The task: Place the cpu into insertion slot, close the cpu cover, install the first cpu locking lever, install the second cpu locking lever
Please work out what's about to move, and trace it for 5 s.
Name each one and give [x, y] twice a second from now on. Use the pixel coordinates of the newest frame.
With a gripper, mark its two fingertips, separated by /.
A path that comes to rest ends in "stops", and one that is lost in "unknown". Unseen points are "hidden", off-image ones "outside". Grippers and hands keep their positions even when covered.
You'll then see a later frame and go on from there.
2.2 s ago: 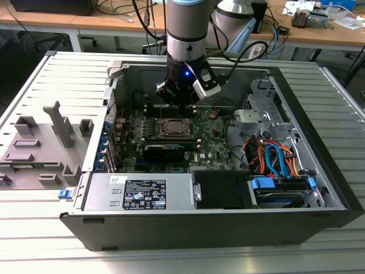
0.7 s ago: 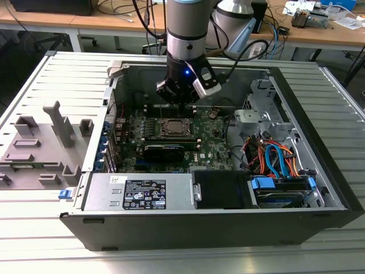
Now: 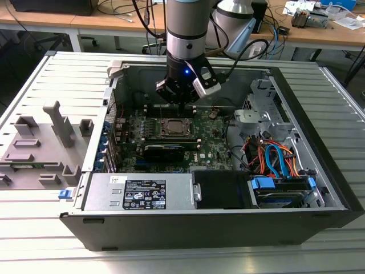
gripper: [181, 113]/[181, 113] [181, 113]/[180, 113] [180, 113]/[180, 113] [179, 112]/[178, 113] [178, 112]/[178, 113] [178, 112]/[178, 113] [175, 112]/[175, 112] stops

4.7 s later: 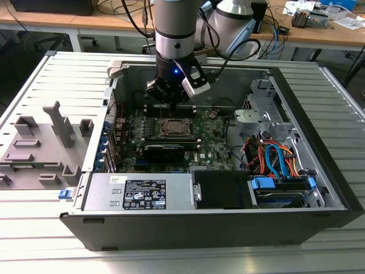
gripper: [173, 112]/[173, 112] [172, 112]/[172, 112] [171, 112]/[171, 112] [171, 112]/[170, 112] [169, 112]/[169, 112] [168, 112]/[167, 112] [165, 112]/[165, 112] [164, 112]/[163, 112] stops

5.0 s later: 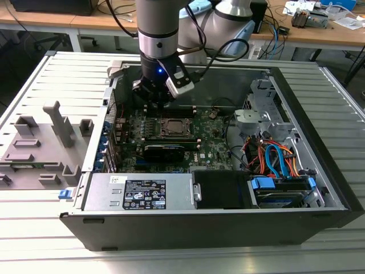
gripper: [161, 112]/[161, 112] [160, 112]/[160, 112] [159, 112]/[159, 112] [159, 112]/[158, 112] [158, 112]/[157, 112] [157, 112]/[156, 112] [156, 112]/[156, 112] [155, 112]/[155, 112] stops

